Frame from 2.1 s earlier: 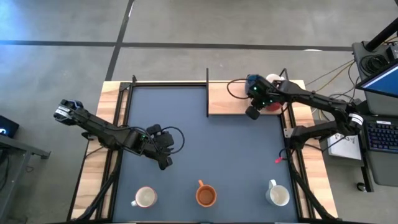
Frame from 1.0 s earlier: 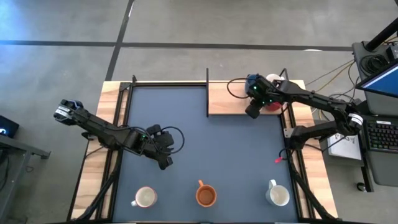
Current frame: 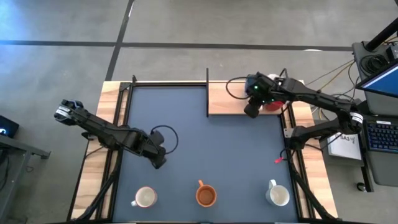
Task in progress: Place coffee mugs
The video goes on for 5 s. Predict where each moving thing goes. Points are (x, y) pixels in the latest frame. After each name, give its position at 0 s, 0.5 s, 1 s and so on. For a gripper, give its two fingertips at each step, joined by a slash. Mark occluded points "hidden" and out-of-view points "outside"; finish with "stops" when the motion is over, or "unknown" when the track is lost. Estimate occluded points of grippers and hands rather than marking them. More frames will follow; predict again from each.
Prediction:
pink and white mug: (146, 197) (146, 197) (146, 197) (146, 197) (146, 197) (146, 197) (146, 197) (146, 197) hidden hidden (166, 169)
robot's left gripper: (155, 150)/(158, 154) (157, 151)/(160, 154) (174, 149)/(174, 149) (199, 139)/(199, 140) (204, 137)/(204, 137) (206, 133)/(206, 135) (186, 143)/(187, 145) (152, 182)/(154, 184) (150, 203)/(152, 205) (154, 200)/(155, 202) (172, 173)/(172, 174)
robot's right gripper: (249, 101)/(251, 99) (250, 105)/(252, 103) (250, 106)/(252, 103) (251, 106)/(252, 103) (250, 106)/(252, 104) (250, 106)/(252, 104) (250, 107)/(252, 105) (253, 113)/(254, 110) stops

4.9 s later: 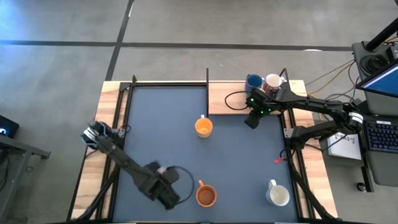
pink and white mug: (162, 176) (185, 143) (187, 142) (189, 141) stops
pale grey mug: (277, 194) (277, 194) (277, 194) (277, 194) (277, 194) (277, 194) (277, 194) (277, 194) (267, 180) (250, 146) (241, 126)
robot's left gripper: (166, 183)/(167, 184) (188, 151)/(188, 151) (196, 148)/(196, 148) (195, 147)/(195, 149) (197, 147)/(198, 150) (201, 152)/(202, 155) (203, 149)/(204, 152) (204, 149)/(204, 152) (204, 149)/(204, 152) (200, 148)/(200, 151) (199, 141)/(200, 144)
robot's right gripper: (251, 115)/(253, 113) (250, 118)/(252, 116) (248, 127)/(250, 124) (249, 140)/(250, 138) (258, 156)/(259, 153) (270, 179)/(271, 175) (280, 188)/(280, 184) (277, 187)/(277, 184) (269, 176)/(269, 176) (249, 142)/(249, 142) (241, 114)/(241, 114)

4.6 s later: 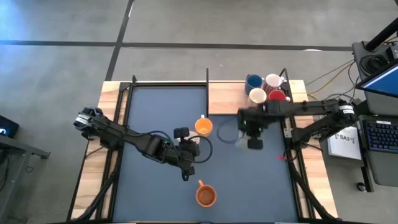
pale grey mug: (246, 139) (240, 123) (234, 107) (235, 98) (238, 92) (236, 87) stops
robot's left gripper: (199, 147)/(200, 150) (200, 140)/(200, 143) (197, 138)/(198, 141) (195, 137)/(196, 140) (195, 134)/(196, 137) (195, 133)/(196, 136) (195, 133)/(196, 136) (195, 133)/(196, 136) (195, 133)/(196, 136) (195, 133)/(196, 136) (192, 143)/(193, 146)
robot's right gripper: (247, 135)/(247, 134) (240, 112)/(240, 112) (235, 101)/(235, 100) (236, 90)/(236, 89) (239, 85)/(239, 84) (236, 79)/(236, 78) (236, 78)/(237, 77) (237, 78)/(237, 77) (236, 76)/(237, 74) (232, 87)/(232, 85) (229, 129)/(229, 126)

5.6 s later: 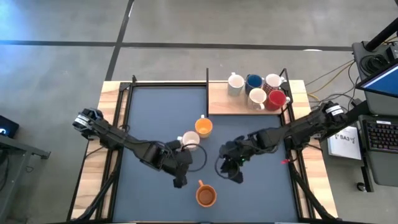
terracotta orange mug: (206, 195) (206, 195) (206, 195) (211, 193) (221, 164) (226, 119) (232, 108) (235, 106) (239, 104) stops
robot's left gripper: (188, 164)/(188, 167) (186, 171)/(186, 173) (182, 173)/(182, 176) (180, 173)/(181, 175) (182, 168)/(183, 171) (183, 165)/(184, 168) (185, 160)/(186, 162) stops
robot's right gripper: (221, 171)/(221, 169) (214, 183)/(214, 179) (209, 190)/(209, 185) (211, 186)/(211, 185) (223, 156)/(223, 156) (230, 112)/(230, 111) (235, 103)/(236, 102) (239, 98)/(240, 98) (243, 99)/(244, 99) (242, 98)/(243, 96) (238, 110)/(238, 107)

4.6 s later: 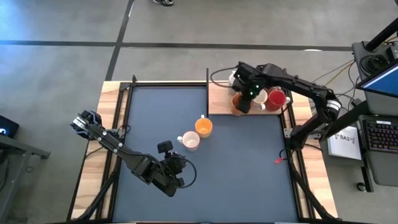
robot's left gripper: (185, 158)/(186, 160) (185, 158)/(186, 160) (185, 158)/(186, 160) (185, 158)/(186, 160) (185, 158)/(186, 160) (185, 158)/(186, 160) (187, 153)/(188, 155) (192, 143)/(192, 146) (193, 148)/(193, 150) (194, 145)/(194, 147) (203, 150)/(203, 151)
robot's right gripper: (241, 102)/(242, 99) (238, 110)/(238, 107) (239, 112)/(239, 109) (239, 111)/(239, 110) (240, 107)/(240, 107) (237, 106)/(237, 106) (237, 105)/(237, 102) (239, 112)/(240, 109) (238, 124)/(239, 121) stops

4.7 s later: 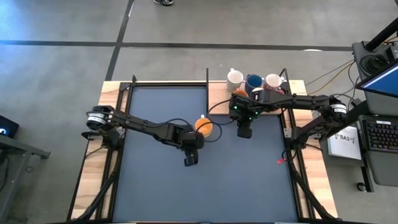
yellow mug: (203, 127) (203, 127) (203, 127) (203, 122) (198, 119) (189, 118) stops
pink and white mug: hidden hidden (220, 141) (222, 134) (225, 130) (222, 123) (224, 114) (221, 101) (219, 96) stops
robot's left gripper: (196, 149)/(196, 149) (211, 150)/(211, 151) (219, 146)/(219, 147) (224, 140)/(224, 140) (225, 137)/(225, 137) (224, 133)/(224, 134) (226, 120)/(226, 121) (220, 107)/(219, 108) (215, 103)/(215, 103) stops
robot's right gripper: (237, 125)/(238, 122) (238, 125)/(238, 122) (238, 124)/(238, 122) (240, 125)/(240, 122) (244, 121)/(244, 119) (249, 116)/(250, 113) stops

